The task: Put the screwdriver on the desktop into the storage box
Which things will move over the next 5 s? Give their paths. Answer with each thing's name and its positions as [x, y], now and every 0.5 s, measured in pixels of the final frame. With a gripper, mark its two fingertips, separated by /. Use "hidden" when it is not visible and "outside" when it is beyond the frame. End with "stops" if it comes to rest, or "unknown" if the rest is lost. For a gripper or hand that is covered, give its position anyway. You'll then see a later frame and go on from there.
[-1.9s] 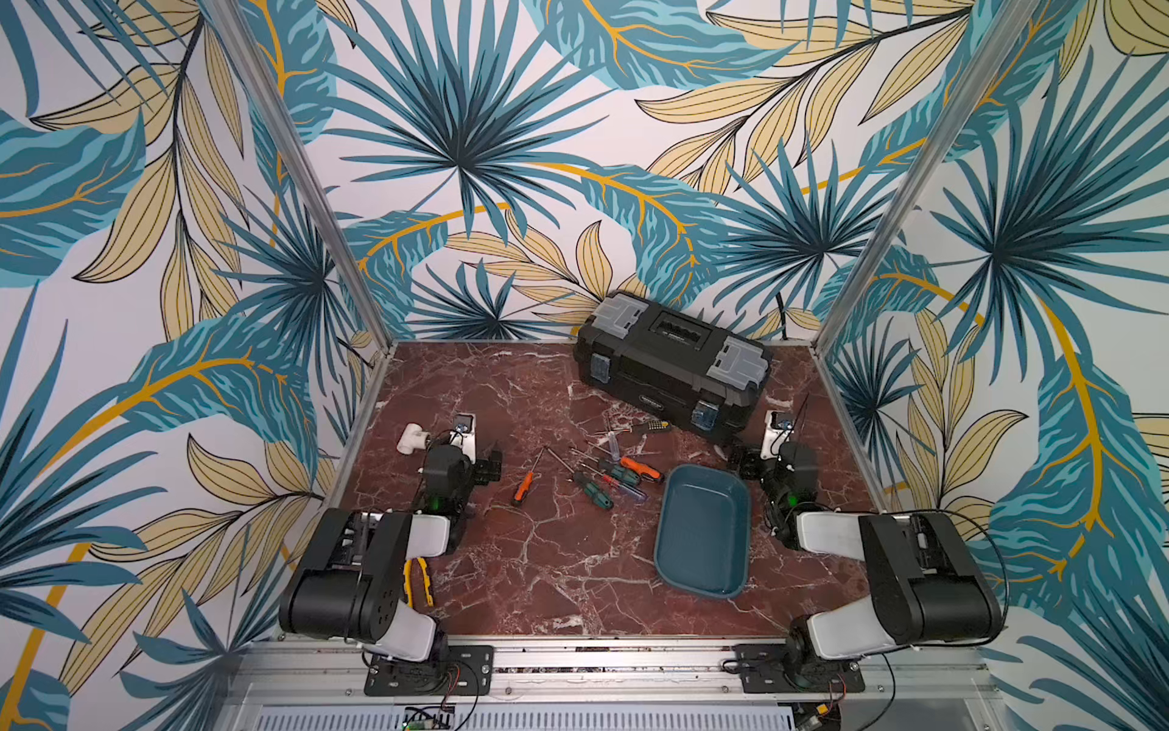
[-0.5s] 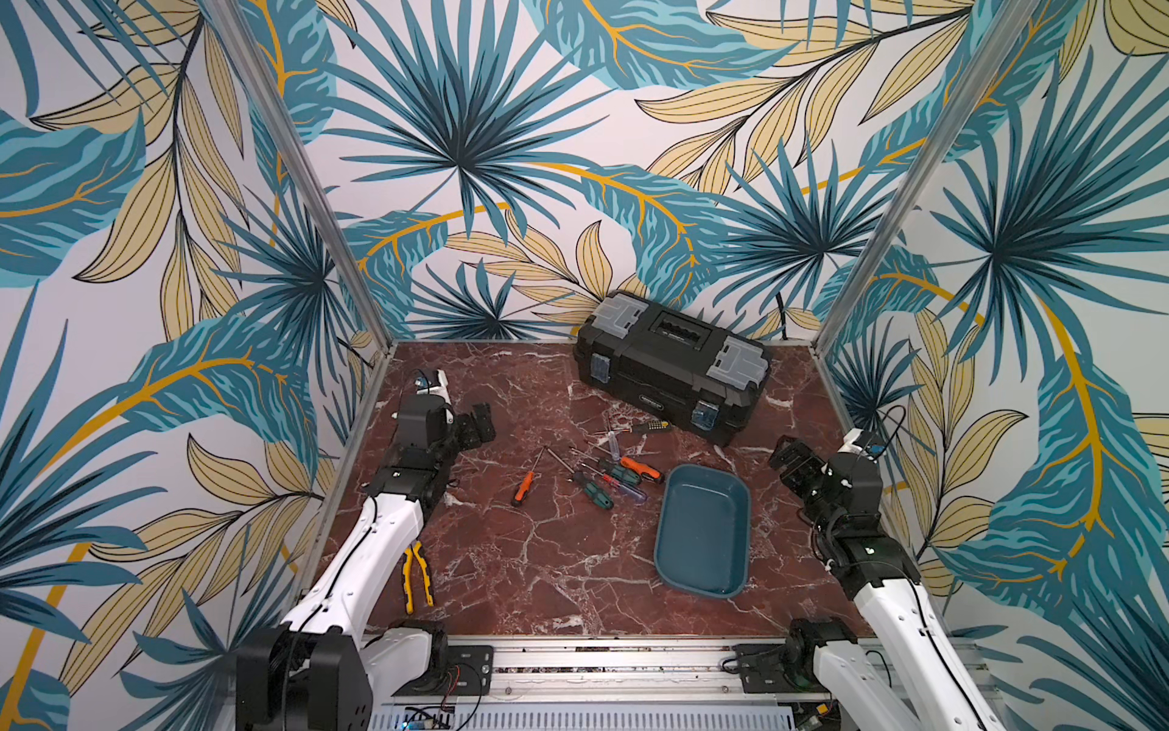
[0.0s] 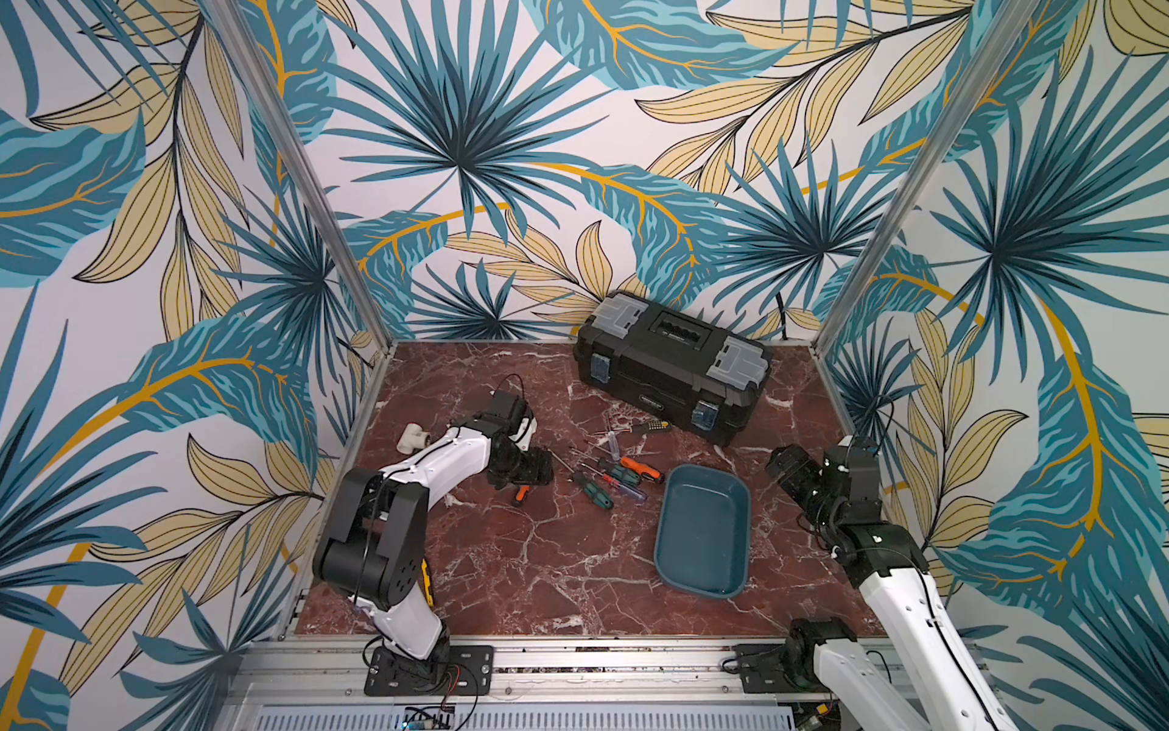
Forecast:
short orange screwdriver: [526, 482] [526, 482] [522, 482] hidden hidden hidden [692, 543] stops
left gripper: [511, 473]/[535, 481] [513, 484]/[532, 490] [515, 484]/[526, 488] [556, 498]/[567, 503] [645, 528]/[654, 535] [685, 537]/[694, 546] [655, 509]/[669, 520] [570, 499]/[588, 512] [504, 530]/[519, 543] stops
right gripper: [782, 481]/[800, 470] [785, 486]/[804, 475] [784, 495]/[802, 484] [772, 507]/[790, 495] [776, 514]/[794, 502] [780, 517]/[798, 504] [762, 487]/[780, 474] [672, 471]/[692, 461] [595, 484]/[614, 471] [588, 492]/[597, 484] [602, 491]/[612, 486]

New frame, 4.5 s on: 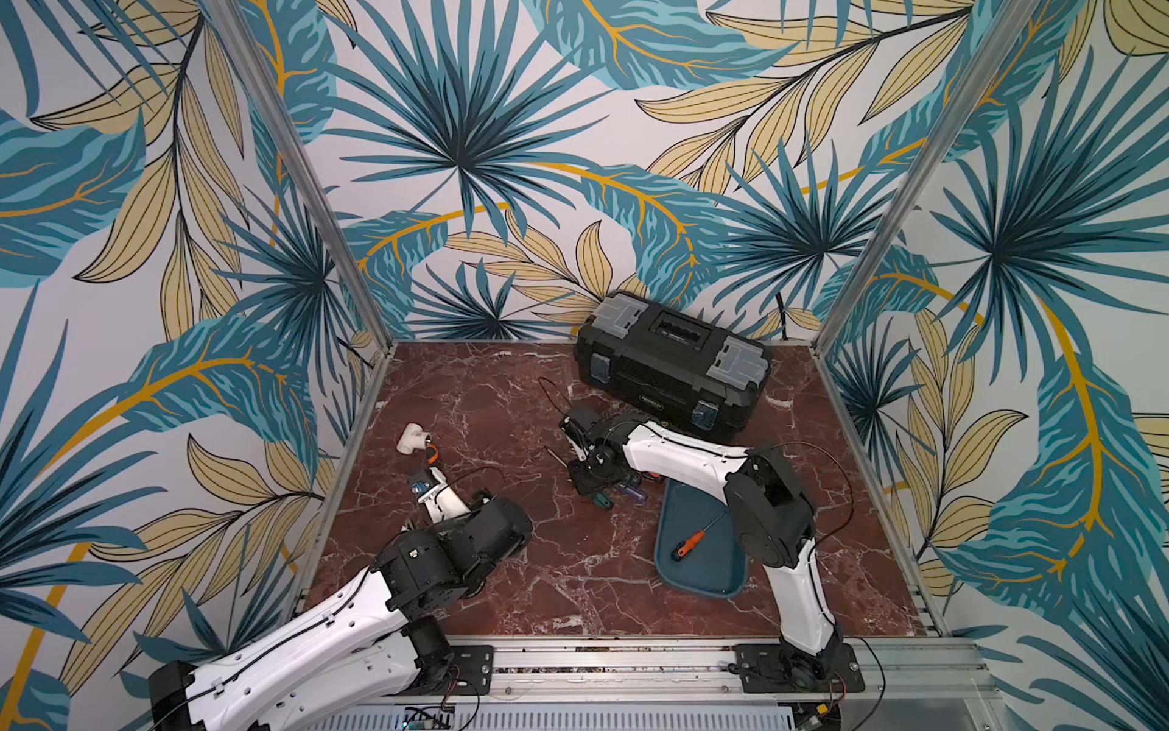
long green screwdriver: [584, 482] [601, 482] [618, 481] [659, 499] [701, 550] [712, 557] [718, 556] stops
left gripper: [499, 535]/[513, 548] [499, 531]/[514, 544] [500, 526]/[515, 539] [511, 517]/[526, 530] [546, 497]/[563, 510] [528, 488]/[546, 499] [487, 474]/[507, 481] [446, 461]/[469, 462] [432, 458]/[453, 458] [437, 463]/[453, 463] [441, 469]/[453, 469]
right gripper: [588, 492]/[597, 484] [602, 491]/[612, 486] [617, 490]/[627, 487] [656, 510]/[667, 508] [692, 554]/[703, 557] [703, 563]/[716, 567] [689, 537]/[705, 538] [674, 511]/[693, 510] [667, 500]/[687, 498] stops

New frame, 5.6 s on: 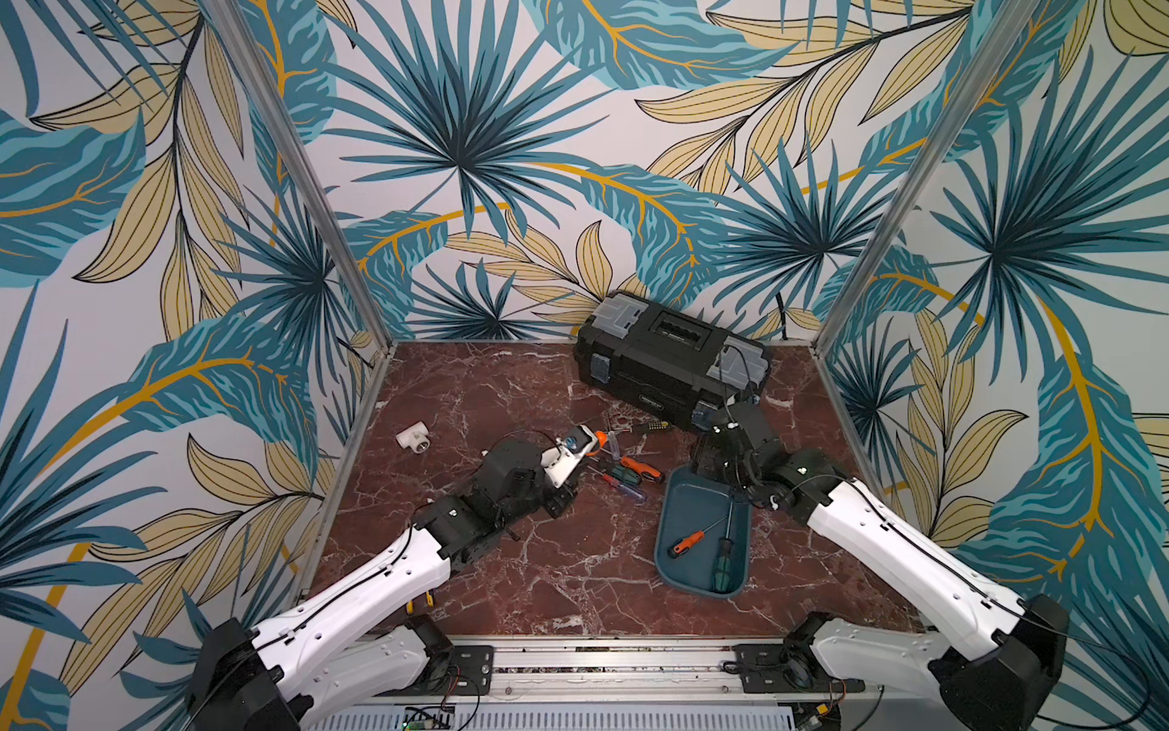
orange and black screwdriver: [597, 440] [648, 523] [659, 530] [659, 532] [694, 550] [710, 550] [706, 556] [698, 563] stops
left gripper: [581, 450]/[590, 457] [634, 514]/[630, 523] [643, 517]/[639, 526] [645, 515]/[639, 530] [588, 429]/[606, 444] [577, 461]/[597, 472] [571, 471]/[591, 480] [570, 473]/[590, 482] [589, 472]/[607, 480] [612, 490]/[626, 477] [621, 495]/[634, 484]
right gripper: [698, 475]/[716, 470] [676, 482]/[689, 471] [663, 524]/[678, 514] [659, 528]/[669, 523] [689, 545]/[700, 543] [704, 548]/[715, 548] [700, 553]/[712, 553] [694, 552]/[710, 552] [708, 520]/[728, 520] [712, 530]/[732, 530] [712, 530]/[732, 530]

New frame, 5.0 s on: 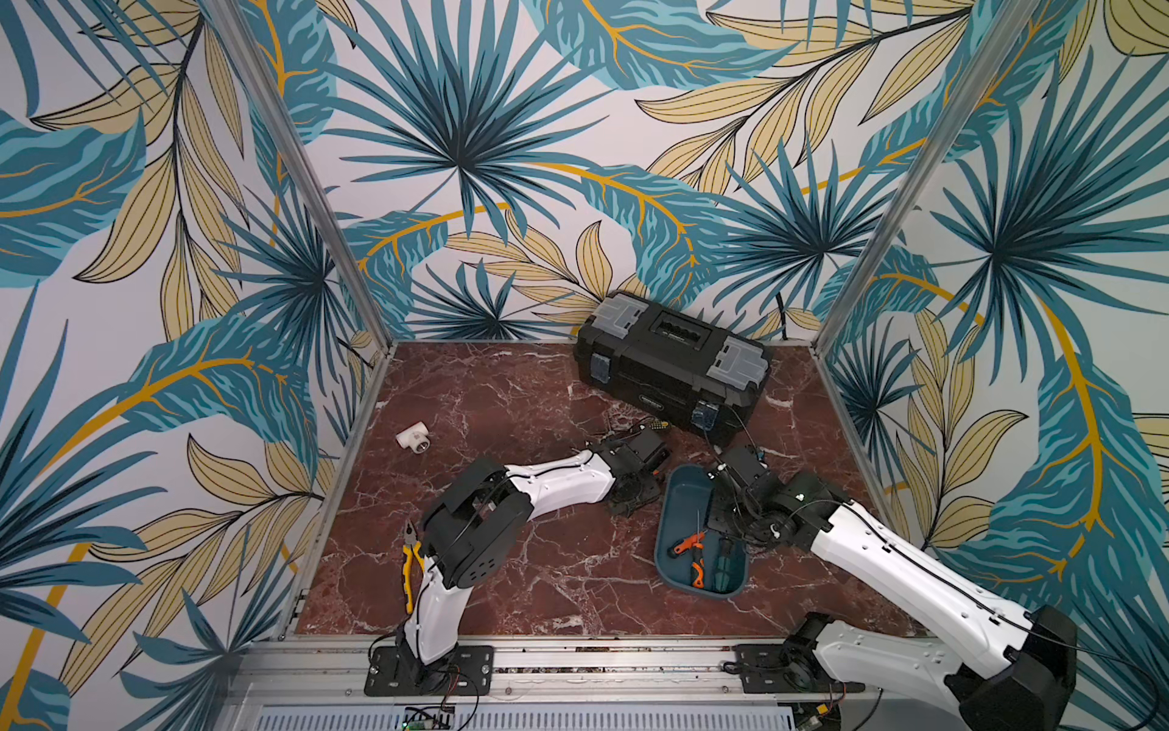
thin blue and red screwdriver: hidden hidden hidden hidden [581, 506] [603, 509] [676, 537] hidden hidden [670, 530] [670, 530]
left gripper: [621, 495]/[634, 484] [623, 493]/[630, 486] [610, 490]/[618, 484] [597, 490]/[604, 484] [577, 506]/[584, 501] [599, 508]/[607, 505] [672, 536]/[679, 536] [670, 539]/[678, 539] [665, 534]/[683, 536] [642, 508]/[661, 513] [545, 497]/[563, 504]
right gripper: [712, 530]/[732, 530] [711, 530]/[731, 530] [709, 530]/[729, 530] [709, 530]/[729, 530] [709, 530]/[729, 530] [730, 530]/[749, 529] [771, 531]/[789, 525] [771, 535]/[789, 529] [759, 518]/[778, 513] [743, 509]/[761, 504] [675, 479]/[694, 472]

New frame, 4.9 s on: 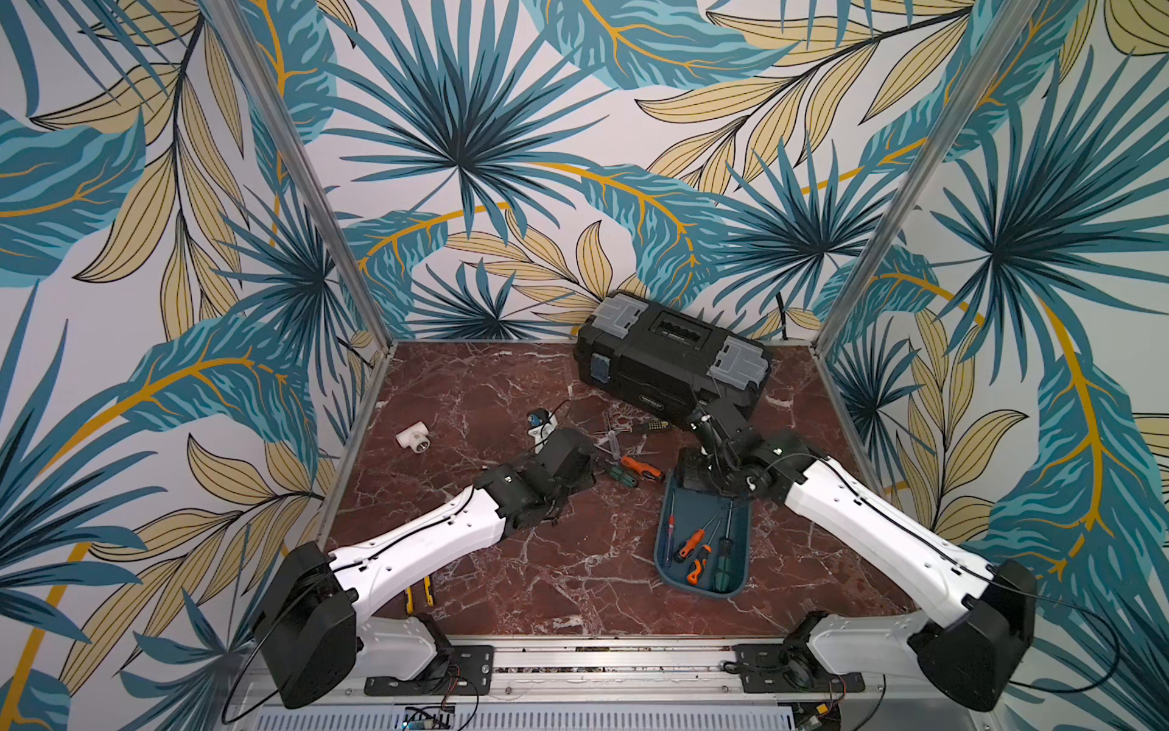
green and black screwdriver: [614, 470] [614, 470] [613, 470] [612, 471] [607, 477] [598, 478] [660, 508] [681, 532] stops
left gripper: [555, 495]/[574, 503] [502, 503]/[521, 510] [490, 516]/[508, 523] [490, 517]/[508, 524] [490, 517]/[508, 524] [490, 516]/[508, 523] [499, 505]/[517, 512] [506, 498]/[525, 505] [512, 493]/[530, 500] [567, 462]/[586, 464] [598, 450]/[618, 447]
right gripper: [689, 484]/[709, 479] [619, 457]/[637, 446] [607, 469]/[622, 458] [609, 474]/[620, 465] [603, 481]/[613, 474] [594, 484]/[605, 478] [655, 512]/[666, 511] [675, 535]/[686, 535] [669, 538]/[685, 539] [683, 523]/[702, 524] [694, 524]/[714, 526]

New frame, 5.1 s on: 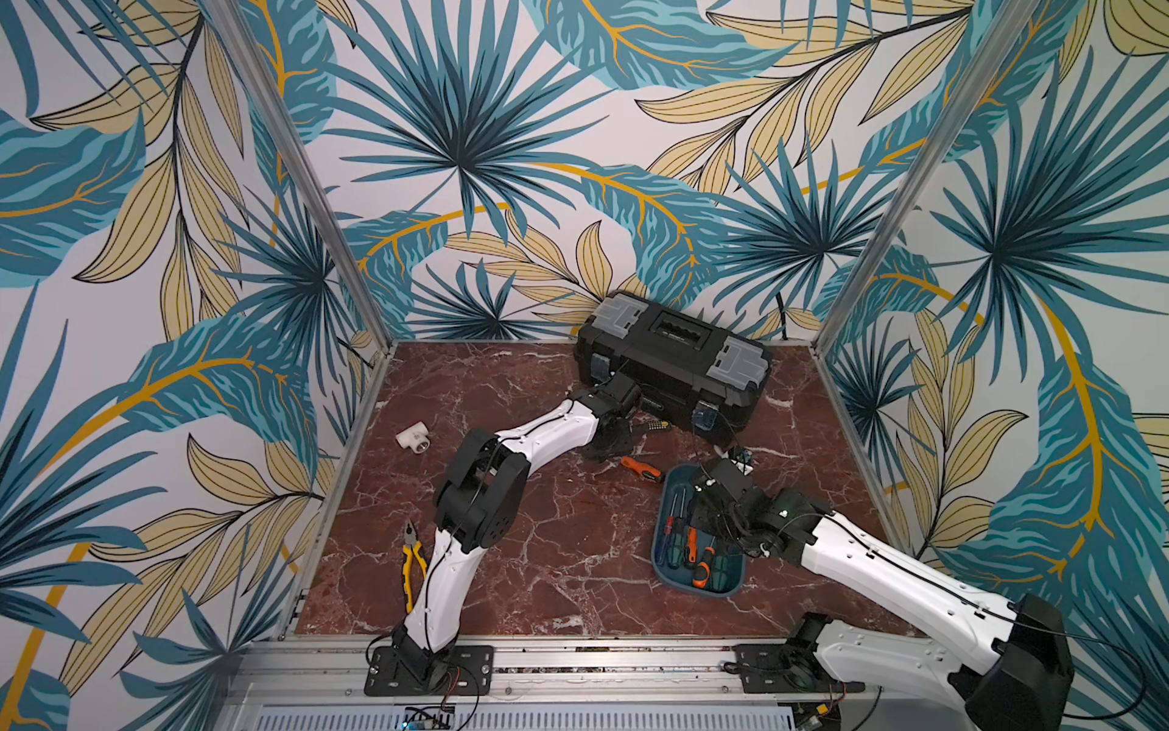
clear-handled screwdriver: hidden [612, 440] [612, 440] [612, 442] hidden [665, 543] stops
left gripper: [603, 450]/[623, 446] [606, 448]/[623, 444] [610, 448]/[620, 446] [608, 441]/[617, 437] [652, 498]/[661, 499] [662, 535]/[671, 537] [657, 540]/[669, 542] [610, 520]/[627, 524] [547, 494]/[565, 501] [530, 495]/[548, 502] [530, 490]/[548, 498]
right gripper: [696, 526]/[716, 528] [694, 525]/[714, 527] [694, 524]/[714, 526] [694, 524]/[714, 526] [721, 513]/[740, 510] [737, 519]/[755, 516] [740, 521]/[758, 518] [701, 500]/[719, 494] [645, 471]/[663, 460] [630, 468]/[644, 455] [626, 469]/[639, 459]

